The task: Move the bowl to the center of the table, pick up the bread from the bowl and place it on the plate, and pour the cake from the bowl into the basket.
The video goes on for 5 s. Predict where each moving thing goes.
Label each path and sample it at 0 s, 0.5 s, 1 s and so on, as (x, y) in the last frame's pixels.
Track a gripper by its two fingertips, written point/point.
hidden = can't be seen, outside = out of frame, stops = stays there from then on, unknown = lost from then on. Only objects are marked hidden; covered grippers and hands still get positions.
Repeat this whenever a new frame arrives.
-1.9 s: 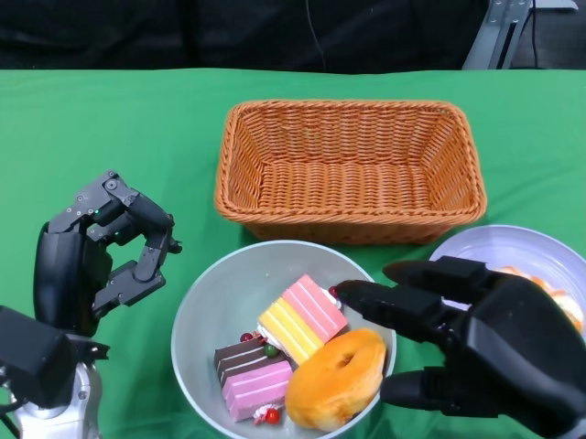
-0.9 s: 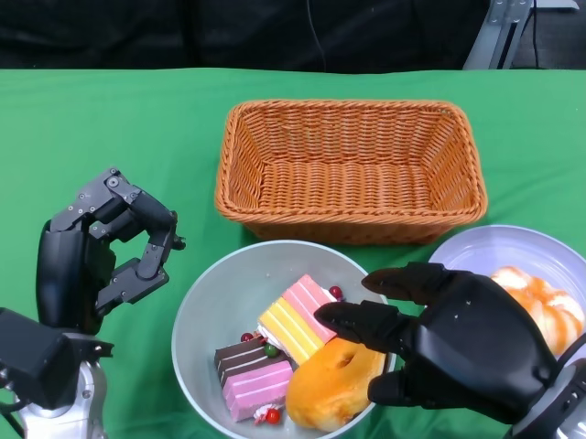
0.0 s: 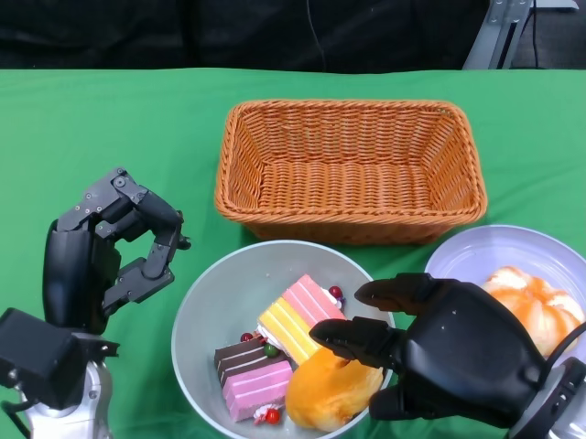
orange swirled bread roll: (335, 379) (335, 379) (337, 382) (339, 385) (337, 384) (332, 378) (327, 371) (319, 363) (311, 355) (305, 347) (302, 338)
gray bowl: (284, 343) (284, 343) (286, 344) (288, 346) (287, 347) (282, 348) (278, 350) stops
pink and yellow cake: (302, 321) (302, 321) (302, 321) (301, 322) (298, 322) (289, 323) (282, 324) stops
brown and pink cake: (255, 379) (255, 379) (255, 380) (255, 381) (252, 384) (248, 389) (247, 392) (246, 393) stops
right gripper: (370, 406)/(310, 333) (373, 395)/(317, 330) (372, 397)/(316, 333) (371, 399)/(315, 336) (365, 396)/(311, 334) (359, 386)/(309, 323) (351, 372)/(306, 310) (337, 356)/(297, 292) (321, 339)/(288, 272) (302, 316)/(276, 245) (287, 290)/(270, 213)

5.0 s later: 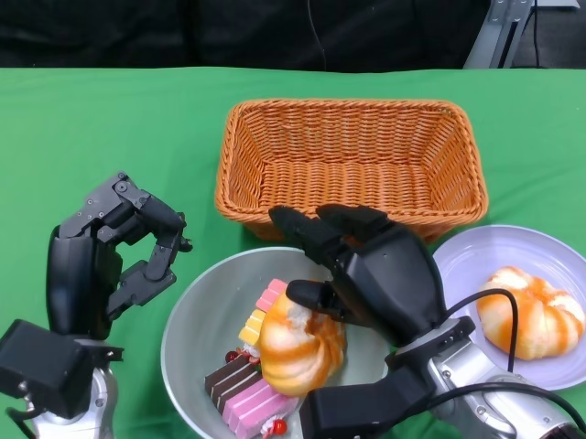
orange swirled bread roll: (302, 338) (306, 341) (306, 341) (305, 340) (298, 336) (291, 332) (284, 329) (277, 327) (277, 323) (281, 318) (280, 309)
right gripper: (287, 290)/(270, 213) (295, 290)/(277, 203) (317, 349)/(280, 256) (328, 394)/(282, 294) (316, 406)/(268, 303) (306, 401)/(254, 298) (298, 396)/(243, 295) (289, 391)/(233, 293) (285, 380)/(233, 292) (285, 366)/(240, 292) (280, 360)/(242, 288)

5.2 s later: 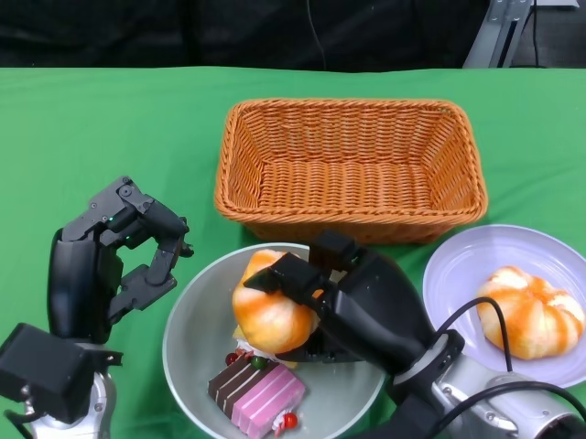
orange swirled bread roll: (280, 302) (290, 288) (365, 244) (453, 270) (524, 291) (532, 294) (534, 290) (532, 286) stops
orange swirled bread roll: (531, 312) (531, 312) (531, 312) (531, 312) (531, 311) (533, 306) (534, 299) (533, 292) (534, 286) stops
lavender plate: (516, 307) (516, 307) (516, 307) (516, 307) (517, 306) (518, 302) (519, 296) (518, 289) (518, 283) stops
left gripper: (183, 221)/(190, 252) (178, 219)/(186, 250) (176, 214)/(184, 245) (175, 207)/(186, 238) (175, 201)/(188, 232) (176, 201)/(188, 232) (174, 201)/(186, 232) (173, 203)/(185, 235) (172, 205)/(184, 237) (172, 209)/(183, 241) (174, 211)/(185, 243)
right gripper: (277, 355)/(244, 284) (286, 348)/(255, 262) (346, 305)/(336, 209) (427, 323)/(428, 233) (495, 338)/(504, 254) (507, 338)/(513, 259) (511, 333)/(515, 257) (513, 331)/(515, 254) (514, 331)/(517, 252) stops

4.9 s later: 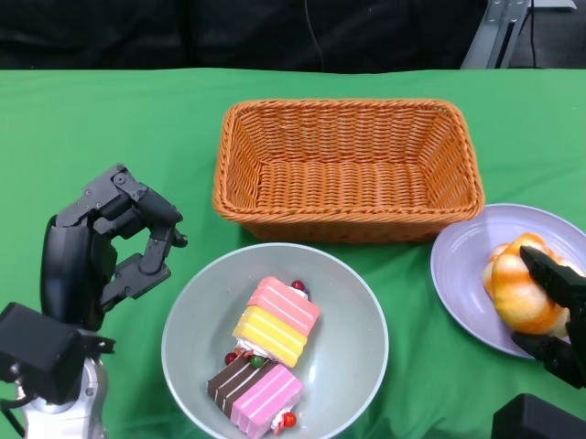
orange swirled bread roll: (531, 284) (533, 277) (542, 273) (540, 251) (538, 230) (523, 247) (508, 261) (499, 263) (489, 265) (482, 266) (486, 261)
lavender plate: (522, 282) (522, 282) (522, 282) (522, 282) (522, 282) (522, 282) (522, 281) (520, 280) (519, 279) (518, 277) (519, 270)
left gripper: (174, 210)/(185, 242) (174, 212)/(184, 244) (173, 213)/(183, 245) (174, 214)/(184, 246) (174, 215)/(184, 246) (173, 212)/(183, 243) (174, 210)/(183, 241) (177, 211)/(187, 242) (181, 213)/(191, 244) (184, 214)/(194, 245) (186, 215)/(196, 246)
right gripper: (513, 337)/(521, 250) (515, 320)/(519, 247) (519, 315)/(526, 241) (516, 294)/(523, 219) (514, 273)/(520, 198) (506, 291)/(501, 218) (498, 306)/(484, 236) (491, 306)/(471, 241) (485, 307)/(458, 246) (481, 307)/(448, 248) (487, 303)/(450, 240)

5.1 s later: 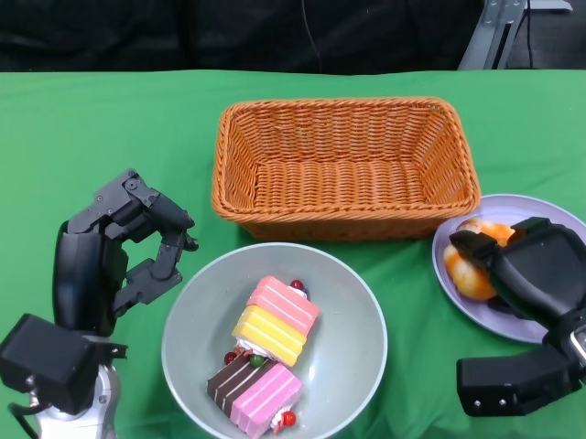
orange swirled bread roll: (486, 260) (488, 261) (490, 263) (493, 269) (492, 269) (489, 266) (493, 269) stops
left gripper: (186, 215)/(196, 246) (186, 215)/(196, 246) (187, 215)/(196, 247) (186, 216)/(194, 248) (185, 219)/(192, 251) (186, 220)/(193, 252) (185, 222)/(193, 254) (183, 222)/(192, 254) stops
right gripper: (488, 303)/(451, 238) (490, 305)/(451, 237) (491, 314)/(450, 241) (488, 320)/(448, 248) (483, 318)/(446, 246) (479, 305)/(445, 230) (478, 306)/(445, 233) (473, 298)/(443, 226) (454, 285)/(428, 207) (430, 237)/(423, 155) (461, 243)/(460, 176)

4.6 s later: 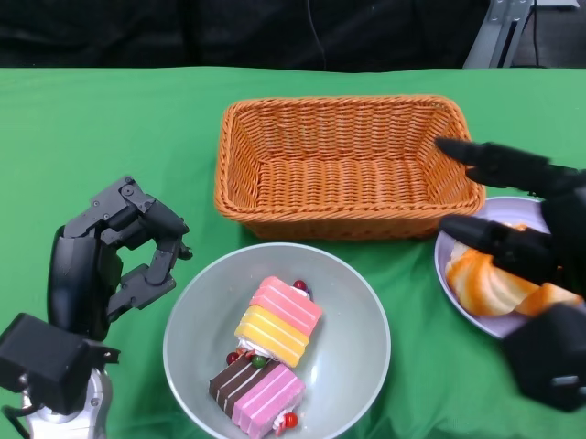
left gripper: (180, 221)/(189, 254) (180, 223)/(188, 256) (179, 225)/(188, 258) (180, 226)/(190, 259) (179, 242)/(192, 242) (179, 294)/(205, 233) (170, 332)/(214, 257) (155, 355)/(214, 296) (138, 374)/(207, 332) (137, 386)/(204, 365) (139, 400)/(207, 381)
right gripper: (440, 223)/(436, 143) (466, 249)/(465, 184) (492, 274)/(495, 225) (501, 298)/(503, 263) (500, 290)/(502, 254) (498, 283)/(501, 247) (500, 278)/(507, 239) (505, 277)/(514, 235) (504, 278)/(516, 233) (506, 280)/(520, 231) (508, 284)/(522, 234)

